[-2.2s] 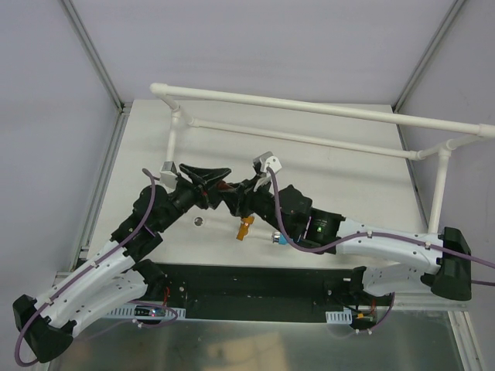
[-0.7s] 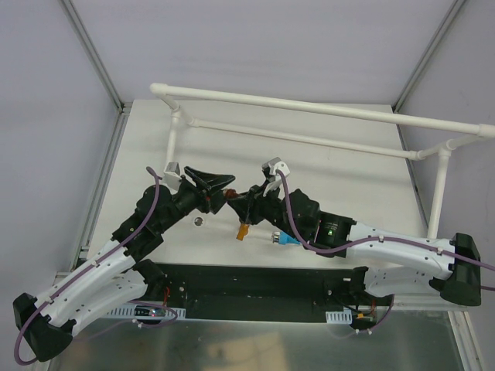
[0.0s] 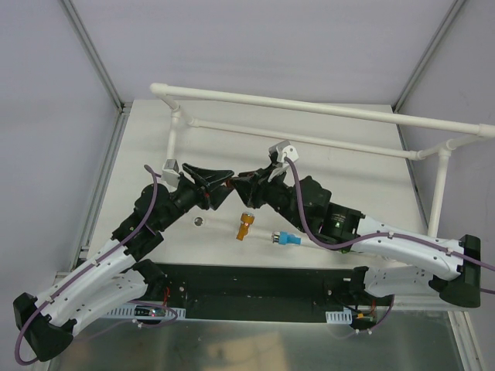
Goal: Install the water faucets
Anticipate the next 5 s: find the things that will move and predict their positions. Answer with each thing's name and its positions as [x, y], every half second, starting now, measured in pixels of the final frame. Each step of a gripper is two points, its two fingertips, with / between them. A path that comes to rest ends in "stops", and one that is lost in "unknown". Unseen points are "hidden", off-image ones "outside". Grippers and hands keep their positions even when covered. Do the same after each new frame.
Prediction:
brown faucet: [238, 182] [236, 189] [241, 197] [249, 207] hidden hidden hidden hidden hidden hidden hidden
robot's left gripper: [234, 184]/[232, 172] [234, 184]/[232, 172] [235, 187]/[235, 174] [180, 159]/[184, 137] [156, 160]/[178, 149] [139, 161]/[165, 154] [145, 161]/[169, 156] [157, 175]/[177, 168] [174, 175]/[195, 171] [172, 174]/[191, 168] [167, 167]/[186, 159]
robot's right gripper: [232, 178]/[239, 174] [231, 190]/[237, 186] [235, 199]/[242, 196] [243, 209]/[249, 204] [219, 227]/[221, 218] [207, 230]/[205, 222] [208, 227]/[204, 220] [212, 227]/[209, 220] [217, 226]/[214, 219] [208, 220]/[205, 213] [205, 224]/[201, 218]

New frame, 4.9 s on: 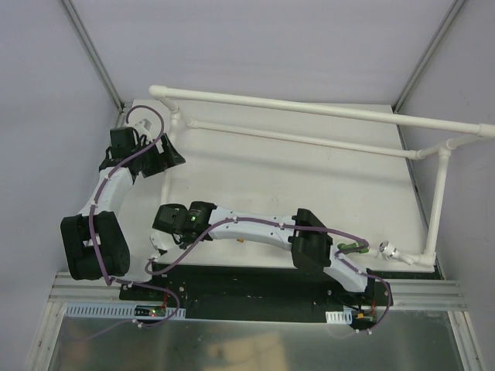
robot's left gripper: [167, 167]/[186, 159] [167, 166]/[185, 158] [167, 166]/[185, 157] [158, 168]/[175, 155] [151, 169]/[169, 156] [152, 167]/[168, 153] [151, 163]/[168, 150] [152, 165]/[170, 153] [152, 167]/[170, 155] [150, 165]/[168, 152] [146, 166]/[164, 153]

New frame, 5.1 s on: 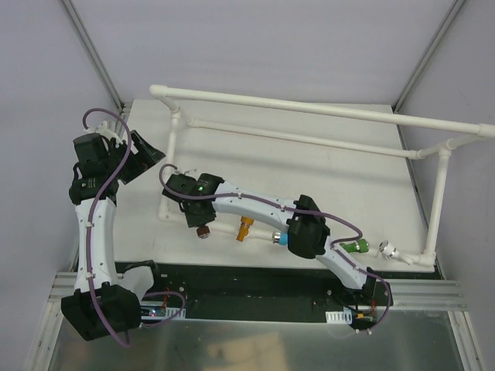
brown faucet: [201, 226] [200, 226] [208, 228] [231, 226] [264, 236] [270, 219] [276, 203] [271, 203] [277, 203] stops
robot's left gripper: [145, 166]/[164, 153] [144, 168]/[163, 154] [148, 170]/[168, 158] [148, 169]/[171, 161] [160, 161]/[183, 159] [164, 160]/[187, 158] [162, 160]/[186, 156] [154, 150]/[180, 147] [180, 129]/[205, 145] [228, 93]/[243, 124] [253, 80]/[259, 113]
robot's right gripper: [198, 224]/[205, 222] [196, 223]/[203, 223] [202, 223]/[210, 223] [220, 216]/[228, 214] [257, 226]/[265, 224] [274, 228]/[282, 227] [273, 194]/[281, 194] [253, 195]/[275, 196] [270, 185]/[292, 190] [287, 200]/[308, 207] [287, 212]/[308, 218]

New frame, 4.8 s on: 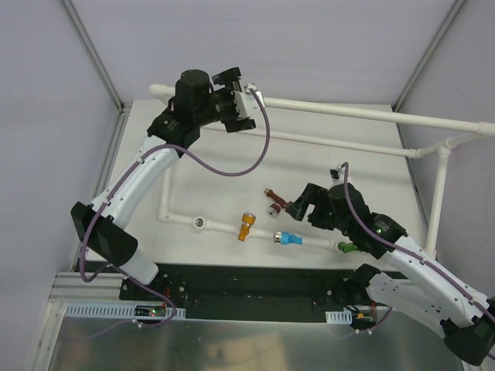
white pipe frame with coloured faucets: [311, 162] [311, 159] [310, 155] [274, 155] [243, 155] [237, 155] [237, 155] [237, 155] [237, 155] [237, 154] [244, 141]
robot's left gripper: [242, 80]/[252, 114] [261, 77]/[266, 109] [262, 85]/[263, 95] [242, 87]/[245, 98] [187, 103]/[194, 113] [184, 106]/[192, 116] [185, 107]/[193, 117] [186, 107]/[195, 117] [188, 107]/[197, 117] [189, 107]/[197, 117] [175, 103]/[187, 113]
robot's right gripper: [288, 209]/[309, 215] [288, 216]/[309, 222] [293, 216]/[313, 222] [301, 213]/[322, 221] [324, 186]/[345, 200] [358, 171]/[373, 193] [371, 178]/[382, 201] [369, 172]/[380, 193] [365, 174]/[375, 186] [367, 181]/[371, 186] [391, 158]/[395, 164]

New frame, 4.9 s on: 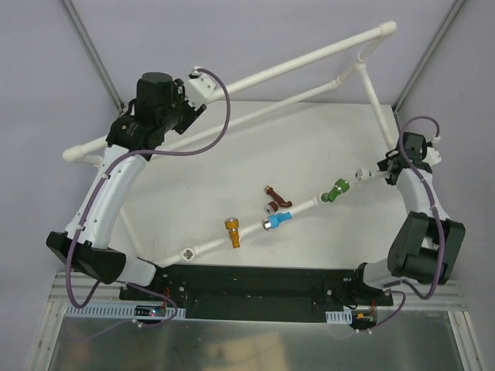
brown faucet: [277, 201] [277, 200] [277, 199] [277, 199] [277, 199] [279, 190] [281, 183] [281, 180] [282, 179] [283, 175] [282, 175]
white pipe frame with coloured faucets: [238, 146] [264, 120] [274, 111] [274, 114] [267, 111] [260, 108] [264, 104] [276, 101] [286, 99] [309, 106] [322, 112]
robot's left gripper: [180, 104]/[191, 115] [163, 101]/[177, 110] [149, 112]/[165, 117] [145, 132]/[161, 134] [166, 154]/[179, 156] [170, 162]/[182, 165] [183, 169]/[193, 173] [207, 172]/[216, 177] [211, 192]/[224, 200] [253, 229]/[261, 242] [269, 248]/[276, 265]
robot's right gripper: [382, 167]/[385, 173] [421, 117]/[424, 124] [485, 30]/[488, 39] outside outside [421, 93]/[424, 99] [378, 160]/[386, 171] [355, 194]/[362, 209] [337, 226]/[343, 242] stops

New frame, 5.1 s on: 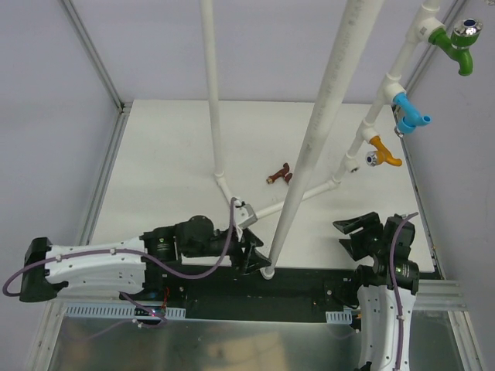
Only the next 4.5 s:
brown faucet: [282, 175] [282, 175] [282, 175] [282, 175] [282, 175] [281, 175] [281, 177] [272, 185] [262, 195] [257, 196]
robot's left gripper: [264, 245]/[271, 262] [225, 212]/[241, 225] [190, 151]/[211, 159] [192, 146]/[210, 157] [197, 172]/[211, 178] [197, 173]/[211, 179] [207, 183]/[218, 189] [228, 189]/[240, 195] [255, 179]/[268, 185] [253, 174]/[268, 182]
robot's right gripper: [334, 223]/[340, 239] [312, 219]/[323, 232] [281, 200]/[296, 210] [286, 171]/[304, 182] [281, 176]/[299, 185] [276, 170]/[295, 180] [277, 171]/[295, 179] [279, 173]/[297, 181] [279, 175]/[288, 181] [281, 181]/[293, 187]

